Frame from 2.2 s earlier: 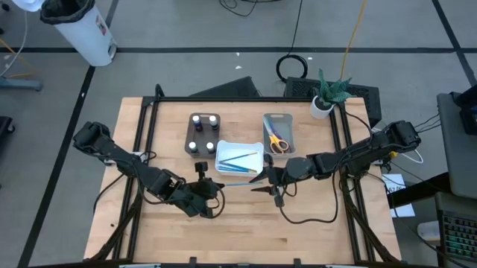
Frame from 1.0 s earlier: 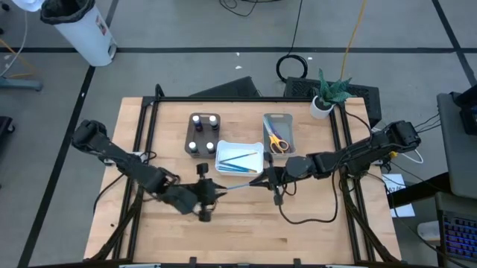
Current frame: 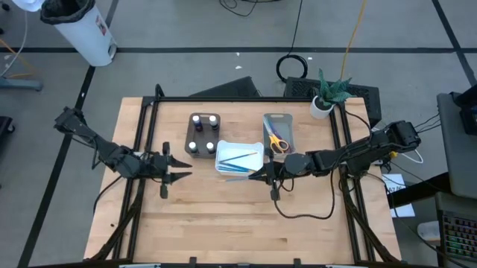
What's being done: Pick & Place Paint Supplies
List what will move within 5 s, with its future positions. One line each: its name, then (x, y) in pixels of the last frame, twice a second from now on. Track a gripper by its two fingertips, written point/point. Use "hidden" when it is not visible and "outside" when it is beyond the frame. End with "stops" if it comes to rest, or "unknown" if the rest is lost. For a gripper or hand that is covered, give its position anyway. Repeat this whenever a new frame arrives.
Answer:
blue pencil: (239, 179) (249, 161) (255, 151) (258, 147) (258, 152) (265, 156) (276, 157) (280, 157) (279, 152) (273, 152) (260, 155)
robot's right gripper: (249, 177)/(249, 177) (261, 162)/(261, 162) (269, 151)/(269, 151) (269, 150)/(269, 150) (269, 152)/(269, 152) (276, 155)/(276, 155) (289, 158)/(289, 158) (293, 159)/(293, 159) (292, 154)/(292, 154) (286, 154)/(286, 154) (274, 158)/(274, 158)

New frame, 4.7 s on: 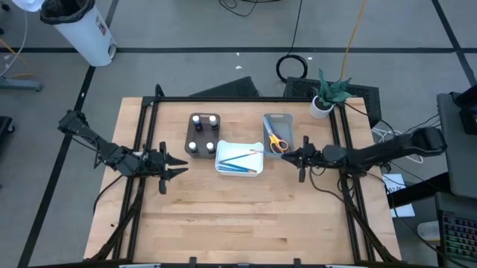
blue pencil: (270, 153) (254, 156) (242, 163) stops
robot's right gripper: (282, 155)/(282, 155) (266, 158)/(266, 158) (253, 160)/(254, 158) (256, 162)/(258, 153) (291, 157)/(292, 146) (303, 159)/(303, 148) stops

